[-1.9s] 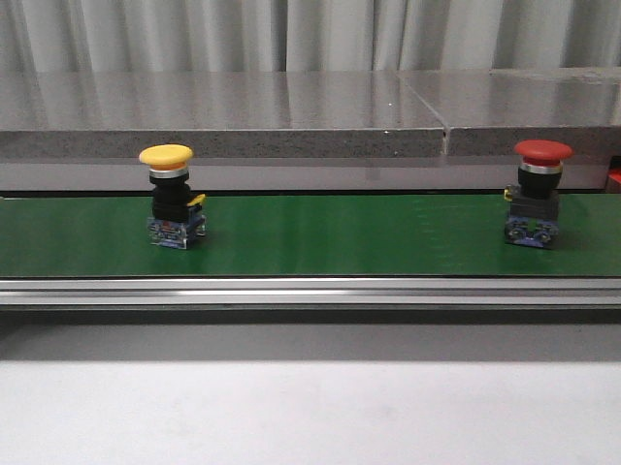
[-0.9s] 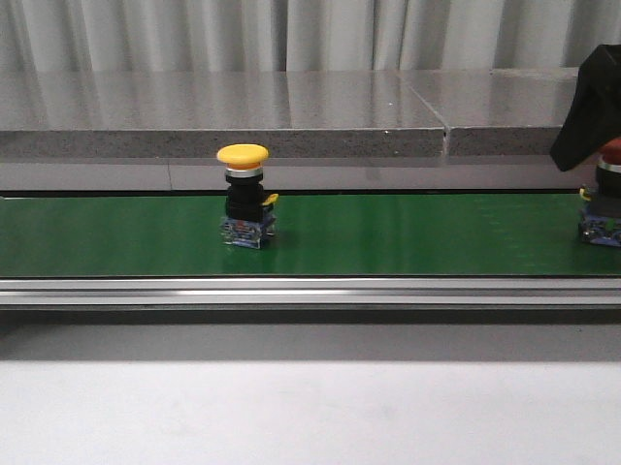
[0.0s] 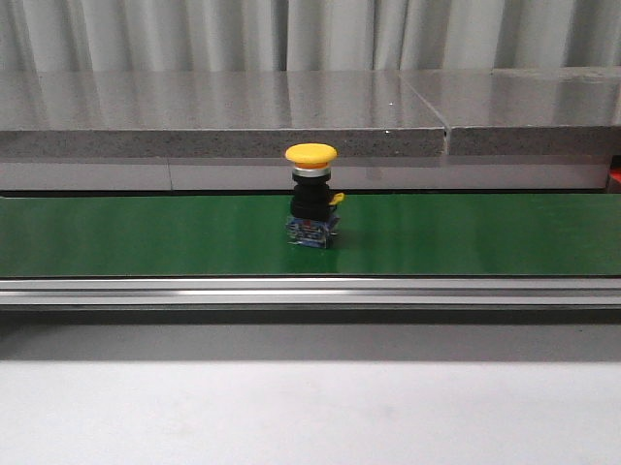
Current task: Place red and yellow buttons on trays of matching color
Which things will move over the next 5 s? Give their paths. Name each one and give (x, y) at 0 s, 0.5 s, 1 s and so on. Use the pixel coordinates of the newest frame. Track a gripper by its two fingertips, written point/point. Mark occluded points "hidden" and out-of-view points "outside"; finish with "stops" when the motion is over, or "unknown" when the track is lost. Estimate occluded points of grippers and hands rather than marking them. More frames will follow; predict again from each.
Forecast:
yellow push button: (313, 196) (352, 195) (393, 195) (431, 195) (467, 195) (503, 195) (543, 194) (583, 194) (613, 195) hidden hidden
robot's right gripper: outside outside outside outside outside outside outside (589, 107)/outside (564, 176)/(614, 180) outside outside

